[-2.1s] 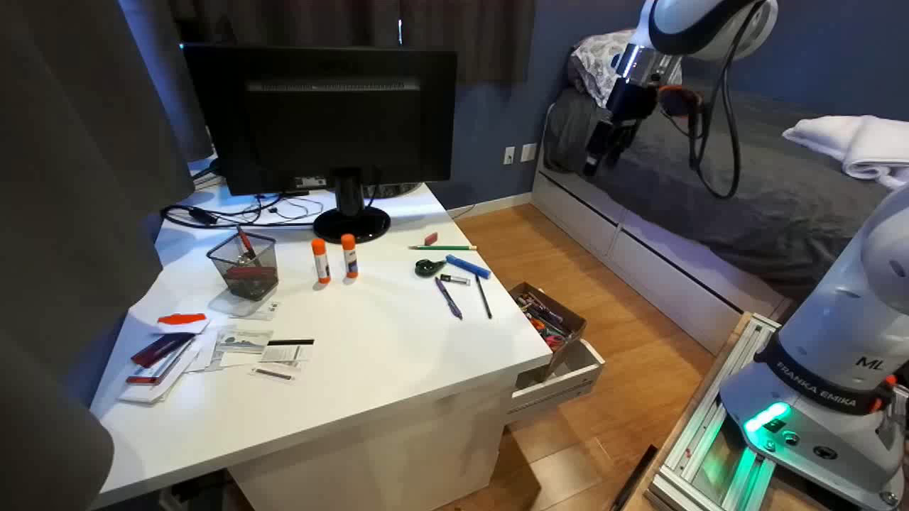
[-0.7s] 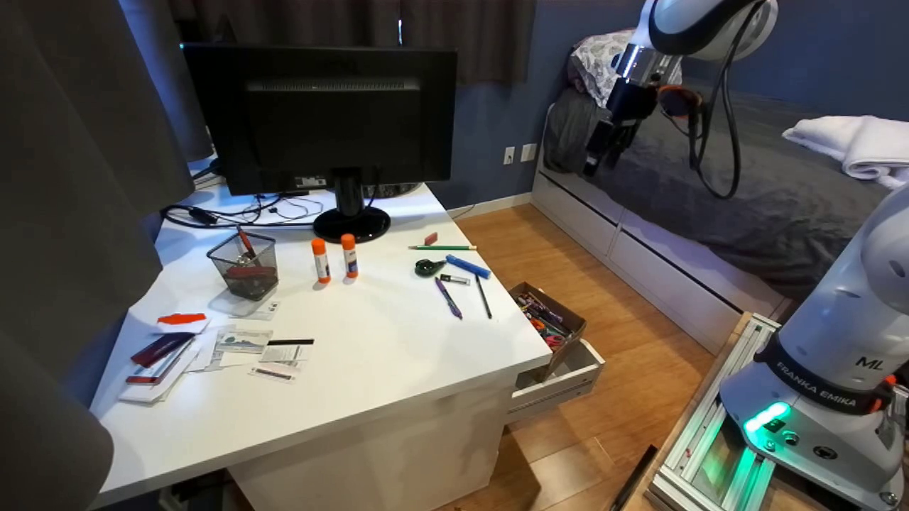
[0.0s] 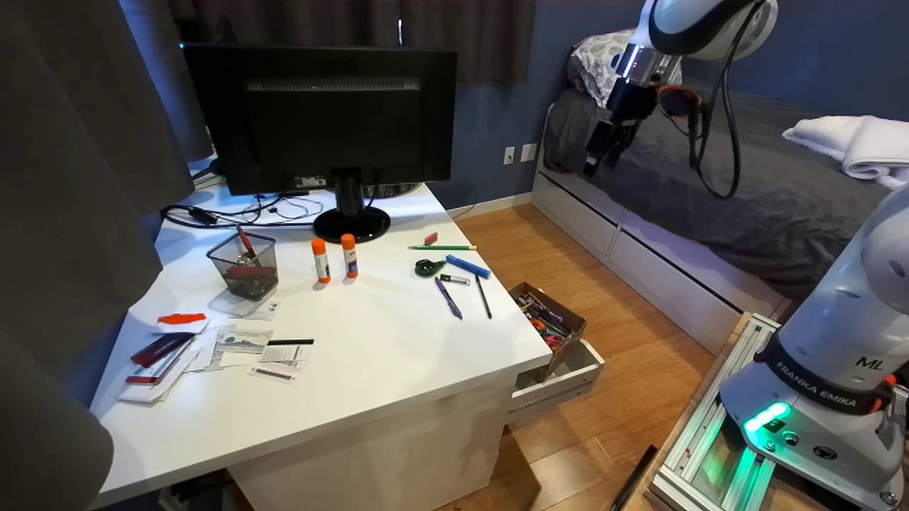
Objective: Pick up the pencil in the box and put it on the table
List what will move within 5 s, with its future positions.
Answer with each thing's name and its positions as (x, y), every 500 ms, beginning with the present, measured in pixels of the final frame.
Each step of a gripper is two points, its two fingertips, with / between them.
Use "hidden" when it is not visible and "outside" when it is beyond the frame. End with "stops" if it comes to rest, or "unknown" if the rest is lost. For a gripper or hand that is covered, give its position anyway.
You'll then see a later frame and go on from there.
gripper: (607, 168)/(588, 175) (594, 187)/(574, 195) (580, 219)/(561, 231) (585, 237)/(568, 250) (583, 241)/(571, 257) (563, 261)/(562, 283) (547, 275)/(553, 297) (546, 274)/(552, 296) (545, 274)/(553, 296) (542, 276)/(555, 296) (537, 282)/(551, 299)

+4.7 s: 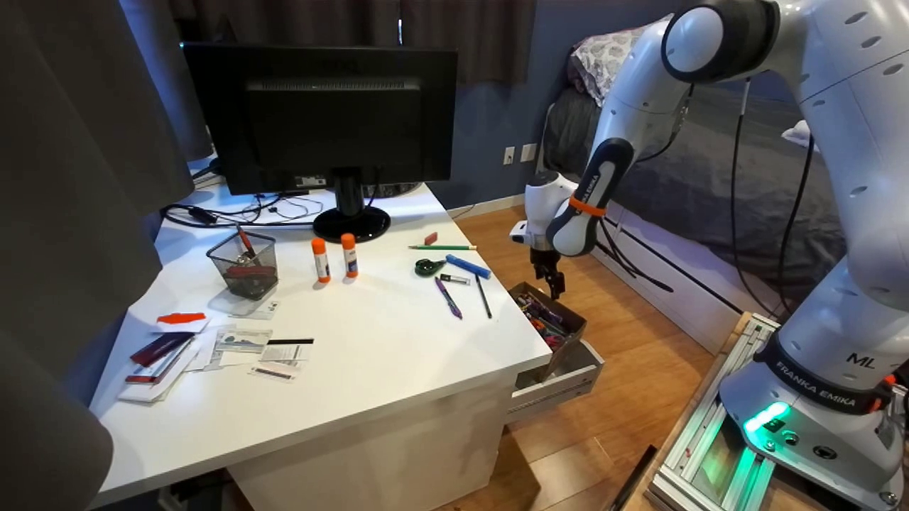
yellow pencil: (517, 307) (517, 307) (517, 307) (517, 307) (517, 307) (517, 306) (522, 303) (532, 297) (543, 292) (547, 286) (549, 275)
gripper: (540, 278)/(554, 297) (535, 288)/(546, 301) (529, 294)/(537, 304) (523, 298)/(530, 306) (521, 302)/(526, 308) (522, 306)/(523, 308) (525, 305)/(526, 306) (539, 291)/(540, 293) (557, 286)/(558, 288) (562, 289)/(563, 291) (568, 278)/(568, 279)

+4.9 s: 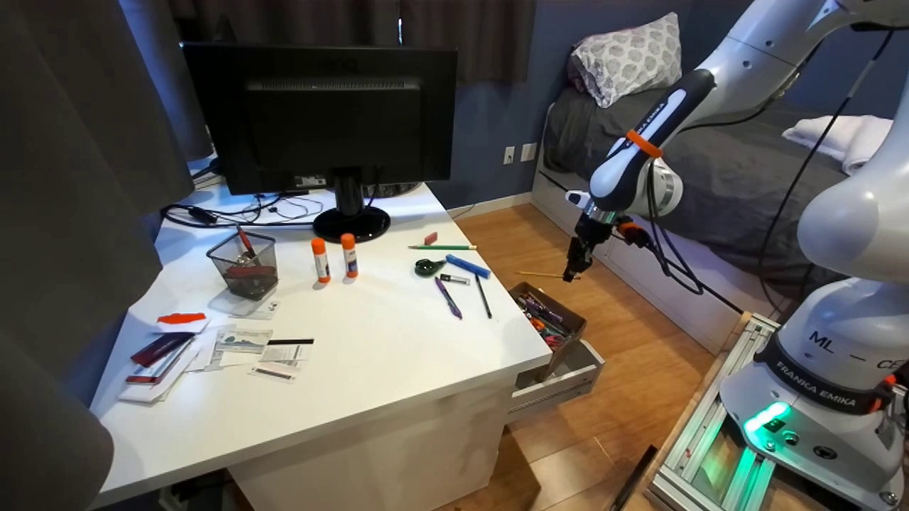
yellow pencil: (548, 275) (551, 273) (549, 266) (533, 257) (508, 249) (490, 233) (476, 227) (470, 236) (464, 242) (458, 245) (452, 248)
gripper: (566, 279)/(567, 281) (570, 275)/(570, 277) (569, 273)/(569, 275) (553, 264)/(553, 265) (524, 254)/(524, 256) (501, 235)/(501, 236) (496, 229)/(496, 231) (490, 239)/(490, 241) (485, 245)/(485, 246) (477, 246)/(477, 248) (471, 246)/(471, 250)

